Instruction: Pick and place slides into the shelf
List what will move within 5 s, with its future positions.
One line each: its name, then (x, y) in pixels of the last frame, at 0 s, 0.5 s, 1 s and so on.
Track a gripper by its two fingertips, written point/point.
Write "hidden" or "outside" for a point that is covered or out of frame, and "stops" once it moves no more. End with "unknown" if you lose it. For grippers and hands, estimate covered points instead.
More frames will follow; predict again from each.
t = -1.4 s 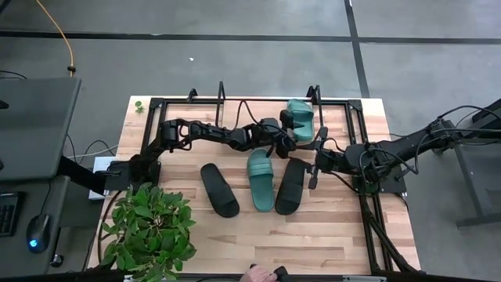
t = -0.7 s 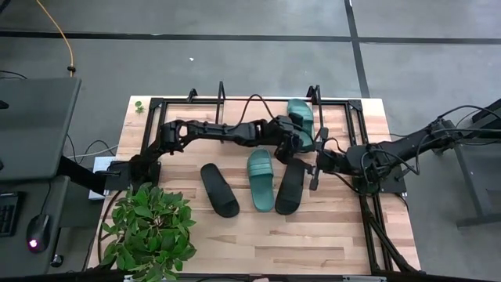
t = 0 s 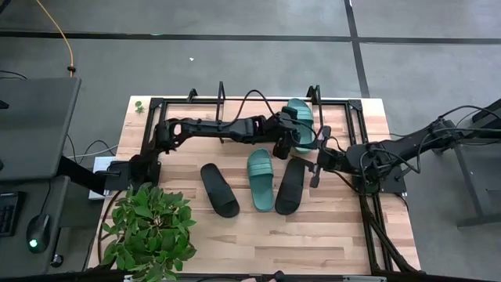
robot's left gripper: (301, 125)/(296, 140) (287, 113)/(284, 129) (280, 108)/(278, 125) (269, 124)/(265, 141) (251, 125)/(250, 142) (240, 135)/(240, 153) stops
robot's right gripper: (291, 154)/(293, 146) (294, 152)/(296, 144) (299, 140)/(302, 133) (300, 135)/(303, 129) (293, 134)/(295, 128) (288, 129)/(291, 123) (283, 124)/(286, 119) (286, 120)/(289, 114) (283, 124)/(286, 118) (286, 122)/(289, 117) (288, 122)/(291, 117)

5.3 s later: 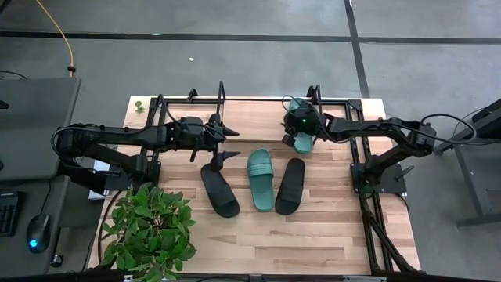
robot's left gripper: (239, 135)/(240, 152) (237, 137)/(239, 153) (237, 143)/(238, 159) (238, 155)/(237, 170) (239, 155)/(239, 172) (234, 155)/(232, 173) (222, 153)/(219, 171) stops
robot's right gripper: (281, 123)/(284, 118) (274, 129)/(276, 123) (268, 144)/(269, 137) (268, 163)/(269, 156) (271, 169)/(272, 161) (272, 170)/(272, 162) (267, 174)/(267, 166) (260, 183)/(259, 172) (264, 180)/(264, 170) stops

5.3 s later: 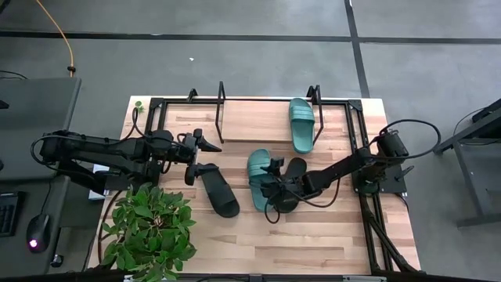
teal slide sandal: (261, 180) (261, 180) (261, 180) (261, 180) (261, 180) (254, 183) (255, 175) (258, 157) (267, 138) (269, 130) (272, 128)
robot's left gripper: (221, 152)/(219, 168) (221, 151)/(220, 168) (221, 151)/(220, 168) (221, 151)/(220, 168) (221, 151)/(220, 168) (221, 152)/(219, 168) (221, 152)/(219, 168) (219, 148)/(217, 166) (214, 143)/(213, 161) stops
robot's right gripper: (260, 179)/(260, 168) (259, 178)/(260, 168) (260, 173)/(261, 163) (259, 172)/(260, 169) (259, 171)/(259, 171) (254, 170)/(254, 170) (256, 162)/(256, 162) (254, 144)/(254, 144) (271, 122)/(271, 122) (271, 116)/(271, 116) (276, 116)/(276, 116)

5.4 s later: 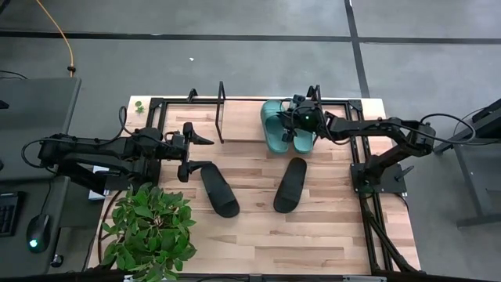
teal slide sandal: (274, 126) (274, 124) (277, 124) (277, 124) (276, 123) (276, 123) (278, 121) (281, 119) stops
robot's right gripper: (276, 114)/(276, 114) (275, 113)/(275, 113) (278, 113)/(278, 113) (279, 113)/(279, 113) (277, 116)/(279, 110) (278, 114)/(280, 107) (286, 110)/(288, 103) (284, 111)/(286, 105) (279, 113)/(282, 106) (273, 125)/(276, 117) (274, 142)/(276, 134)

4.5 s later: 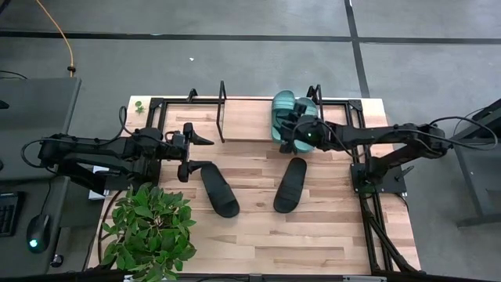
robot's right gripper: (273, 125)/(276, 117) (274, 142)/(276, 134) (284, 160)/(285, 153) (285, 170)/(286, 163) (285, 173)/(286, 166) (288, 179)/(289, 172) (291, 186)/(291, 180) (292, 188)/(292, 183) (292, 184)/(293, 178) (289, 191)/(290, 186) (289, 193)/(289, 189)

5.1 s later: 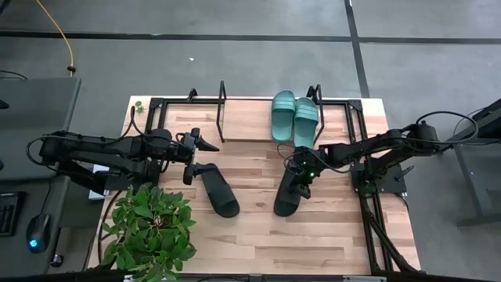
black slide sandal: (290, 188) (290, 188) (287, 184) (279, 178) (268, 167) (258, 157) (254, 159) (251, 160) (248, 155) stops
robot's left gripper: (219, 151)/(217, 168) (219, 151)/(217, 168) (220, 157)/(217, 175) (224, 158)/(224, 176) (225, 160)/(226, 176) (224, 160)/(224, 174) (232, 170)/(232, 180) (238, 173)/(237, 182) (238, 175)/(237, 181) (238, 178)/(238, 179) (236, 174)/(236, 175)
robot's right gripper: (289, 193)/(289, 189) (289, 192)/(289, 191) (286, 190)/(286, 190) (278, 188)/(278, 188) (269, 179)/(269, 179) (260, 163)/(260, 163) (256, 166)/(256, 166) (251, 164)/(251, 164) (250, 158)/(250, 158) stops

